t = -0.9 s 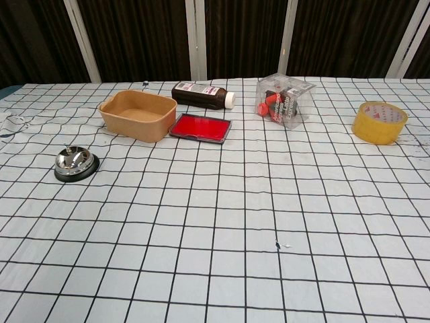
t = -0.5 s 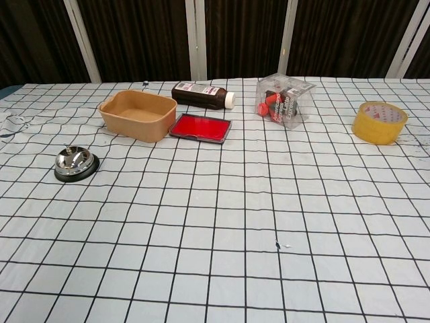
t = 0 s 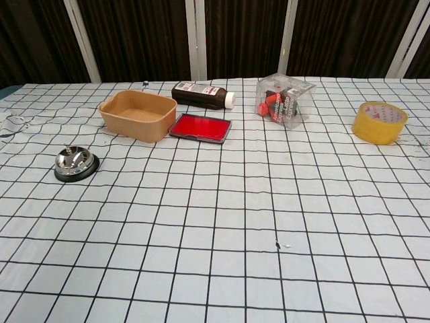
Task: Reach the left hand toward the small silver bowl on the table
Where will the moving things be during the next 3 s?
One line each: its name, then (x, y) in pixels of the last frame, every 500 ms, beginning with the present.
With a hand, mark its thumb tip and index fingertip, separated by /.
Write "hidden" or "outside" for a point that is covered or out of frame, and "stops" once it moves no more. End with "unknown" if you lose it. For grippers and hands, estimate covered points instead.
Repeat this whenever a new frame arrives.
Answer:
left robot hand: outside outside (45, 140)/(78, 114) (74, 155)/(104, 130) (81, 157)/(111, 133) (29, 100)/(66, 63) outside

